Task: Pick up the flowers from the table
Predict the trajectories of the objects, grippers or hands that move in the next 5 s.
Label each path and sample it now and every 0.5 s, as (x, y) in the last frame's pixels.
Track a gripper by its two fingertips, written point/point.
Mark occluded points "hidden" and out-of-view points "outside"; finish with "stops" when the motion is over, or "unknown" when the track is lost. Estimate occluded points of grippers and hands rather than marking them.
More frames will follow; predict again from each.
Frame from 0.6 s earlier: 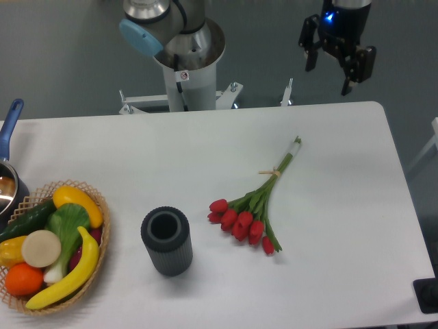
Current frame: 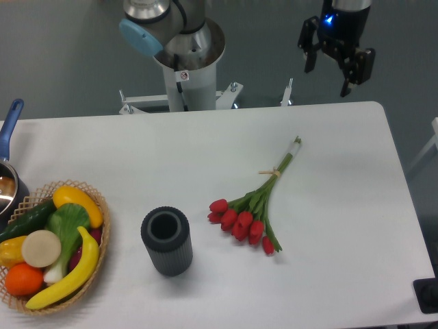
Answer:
gripper: (344, 93)/(311, 72) (336, 100)/(298, 82) (316, 122)/(278, 106) (288, 146)/(254, 128) (284, 172)/(251, 156) (281, 188)/(249, 171) (279, 197)/(248, 181) (278, 200)/(247, 184) (272, 203)/(242, 186) (268, 203)/(247, 191) (261, 200)/(254, 196)

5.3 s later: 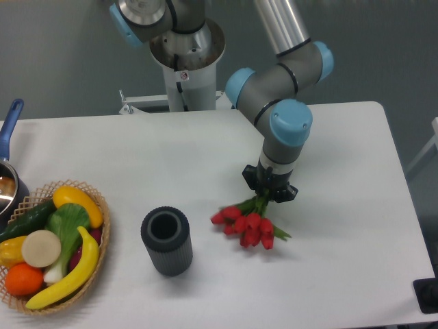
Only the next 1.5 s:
bunch of red tulips: (257, 208) (261, 200) (265, 185) (268, 171)
gripper: (267, 203)/(261, 200) (275, 196)/(267, 193) (279, 183)/(270, 180) (288, 153)/(279, 150)

